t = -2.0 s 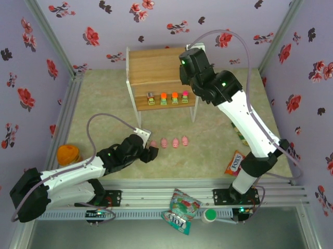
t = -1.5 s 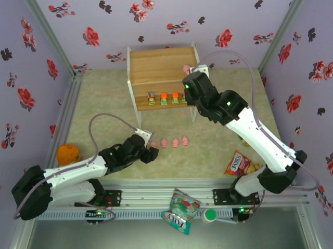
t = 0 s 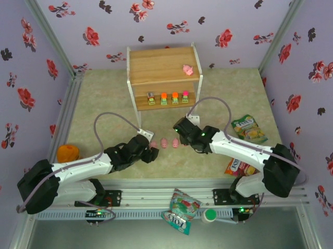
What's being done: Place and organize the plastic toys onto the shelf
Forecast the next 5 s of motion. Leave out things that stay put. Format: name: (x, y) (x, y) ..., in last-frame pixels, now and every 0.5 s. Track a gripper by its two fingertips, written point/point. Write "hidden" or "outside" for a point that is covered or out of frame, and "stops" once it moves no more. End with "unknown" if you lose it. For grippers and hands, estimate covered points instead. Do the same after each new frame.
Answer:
robot's right gripper: (185, 135)/(192, 135) (183, 138)/(190, 139) (181, 140)/(189, 140) (183, 140)/(191, 140) (182, 139)/(191, 139) (182, 140)/(190, 141) (182, 141)/(189, 141) (183, 140)/(188, 141) (185, 140)/(190, 140) (187, 129)/(192, 129) (191, 117)/(197, 117)

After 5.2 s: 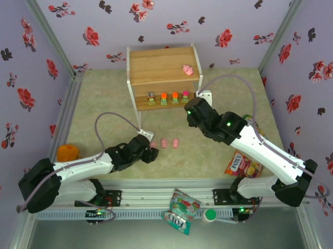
robot's right gripper: (193, 112)/(198, 112) (193, 96)/(199, 95) (179, 79)/(186, 78) (179, 73)/(186, 73) (176, 74)/(183, 73) (176, 74)/(183, 73) (175, 73)/(183, 72) (175, 72)/(184, 71) (175, 73)/(184, 71) (179, 71)/(190, 69) (188, 91)/(198, 89)

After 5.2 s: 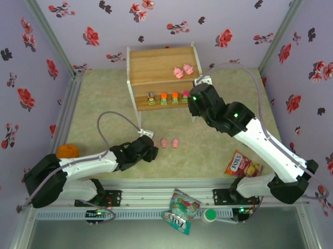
robot's left gripper: (145, 145)/(155, 149) (146, 144)/(156, 146) (149, 144)/(160, 145) (147, 146)/(158, 146) (148, 147)/(157, 147) (149, 146)/(158, 147) (150, 146)/(157, 146) (151, 146)/(156, 146) (152, 144)/(157, 144) (154, 133)/(160, 133) (158, 120)/(164, 120)
robot's right gripper: (193, 99)/(202, 98) (201, 113)/(210, 112) (204, 116)/(213, 115) (206, 117)/(215, 116) (206, 117)/(215, 117) (207, 117)/(216, 117) (207, 118)/(216, 117) (206, 119)/(215, 118) (204, 123)/(212, 122) (201, 128)/(209, 128) (197, 130)/(205, 130)

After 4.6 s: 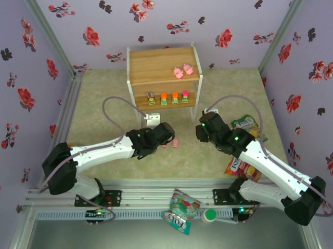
robot's left gripper: (155, 131)/(160, 131) (159, 117)/(165, 116) (166, 100)/(172, 100) (161, 81)/(168, 81) (163, 76)/(169, 75) (162, 74)/(169, 73) (162, 74)/(170, 73) (162, 74)/(170, 72) (163, 74)/(172, 72) stops
robot's right gripper: (200, 129)/(208, 128) (196, 131)/(204, 130) (194, 133)/(201, 132) stops

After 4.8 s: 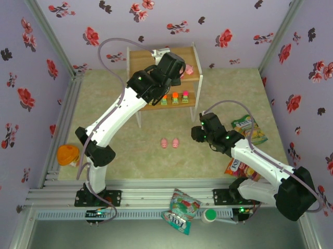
robot's left gripper: (163, 73)/(173, 71) (164, 73)/(174, 72) (163, 74)/(173, 72) (162, 75)/(172, 74) (157, 93)/(167, 93) (148, 106)/(158, 107) (140, 117)/(150, 117) (135, 126)/(145, 127) (135, 129)/(145, 130) (138, 131)/(147, 132) (138, 132)/(147, 133)
robot's right gripper: (195, 131)/(201, 131) (195, 131)/(201, 131) (195, 131)/(201, 131) (194, 131)/(200, 131) (188, 136)/(194, 136) (184, 141)/(191, 141) (179, 143)/(188, 143) (174, 143)/(183, 143) (172, 143)/(181, 142) (173, 145)/(181, 144) (172, 143)/(180, 142)

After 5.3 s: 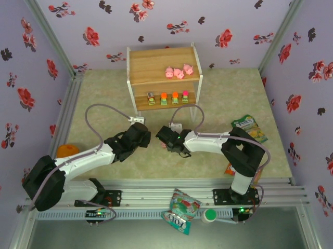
robot's left gripper: (138, 132)/(147, 133) (138, 132)/(147, 133) (139, 134)/(148, 135) (142, 135)/(151, 136) (145, 137)/(154, 138) stops
robot's right gripper: (173, 144)/(180, 143) (174, 144)/(179, 143) (177, 140)/(182, 139) (177, 129)/(182, 128) (175, 119)/(181, 118) (169, 104)/(175, 103) (158, 90)/(164, 89) (155, 79)/(161, 78) (156, 76)/(162, 75) stops

